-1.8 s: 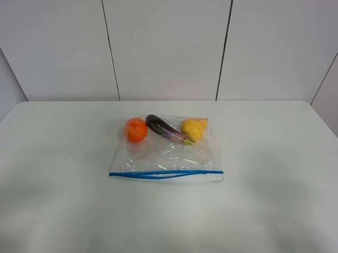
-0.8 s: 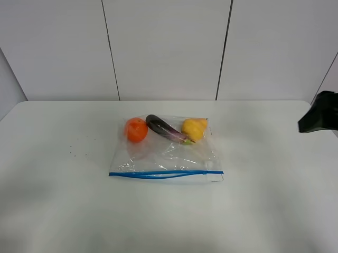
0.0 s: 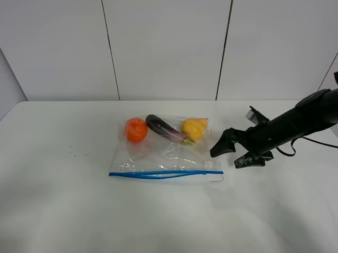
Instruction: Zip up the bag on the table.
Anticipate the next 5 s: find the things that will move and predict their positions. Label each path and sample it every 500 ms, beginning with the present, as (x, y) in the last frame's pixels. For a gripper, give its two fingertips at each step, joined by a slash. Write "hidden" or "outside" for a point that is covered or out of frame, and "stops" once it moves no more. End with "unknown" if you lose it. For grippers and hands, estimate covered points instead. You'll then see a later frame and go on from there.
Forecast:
clear zip bag with blue zipper: (166, 148) (166, 148) (166, 148) (165, 146) (165, 144) (166, 141) (165, 133) (166, 128) (166, 125) stops
orange: (136, 130) (136, 130) (136, 130) (136, 128) (137, 127) (140, 125) (142, 121) (145, 120) stops
purple eggplant: (167, 130) (167, 130) (167, 130) (167, 130) (168, 129) (171, 128) (171, 125) (172, 124) stops
right gripper: (211, 156)/(236, 167) (204, 157)/(224, 168) (198, 159)/(214, 169) (198, 161)/(208, 168) (204, 159)/(208, 163) (209, 154)/(210, 157) (208, 144)/(209, 148) (209, 137)/(209, 141) (209, 132)/(210, 137) stops

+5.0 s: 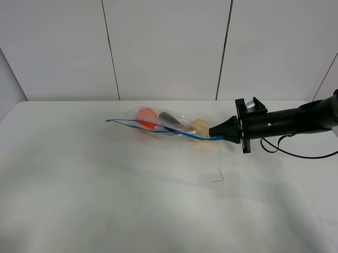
left gripper: outside outside (17, 54)/(31, 91) (78, 57)/(88, 92) (154, 79)/(155, 114) (196, 116)/(189, 148) (204, 127)/(198, 157) (205, 126)/(199, 153) (204, 128)/(200, 149) (204, 131)/(202, 146) (205, 134)/(204, 143)

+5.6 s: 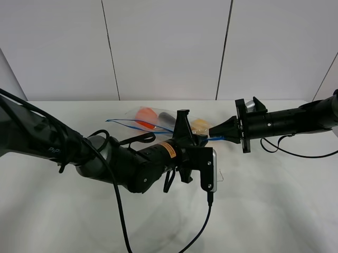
orange: (146, 119) (147, 118) (147, 118) (149, 117) stops
left gripper: (207, 138)/(206, 140) (199, 134)/(198, 137) (186, 130)/(186, 134) (163, 125)/(163, 128) (134, 114)/(135, 118) (116, 111)/(119, 119) (110, 107)/(116, 124) (105, 112)/(108, 130) (101, 120)/(99, 137) (95, 128)/(87, 142) (80, 134)/(64, 144)

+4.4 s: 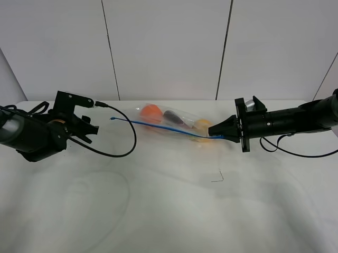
clear zip bag with blue zipper: (168, 123) (168, 123) (168, 123) (168, 123) (168, 123) (168, 123) (168, 123) (168, 123) (168, 123) (168, 126) (169, 135)
left gripper: (98, 127)/(91, 142) (83, 133)/(69, 143) (67, 139)/(46, 145) (53, 146)/(25, 149) (32, 193)/(7, 195) (11, 235)/(0, 237) outside outside outside outside outside
right gripper: (209, 131)/(209, 135) (209, 131)/(209, 135) (209, 131)/(209, 135) (209, 131)/(209, 135) (209, 131)/(209, 135) (209, 131)/(209, 135) (209, 131)/(209, 135) (209, 131)/(209, 135) (209, 131)/(209, 135) (209, 131)/(212, 138) (210, 130)/(220, 145)

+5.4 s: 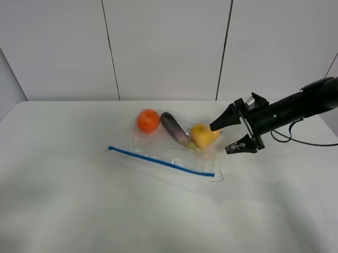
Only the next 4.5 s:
right gripper: (211, 129)/(227, 152) (247, 123)/(276, 132) (263, 116)/(298, 119) (263, 116)/(300, 116) (282, 147)/(326, 145) (314, 203)/(337, 204) outside outside outside outside

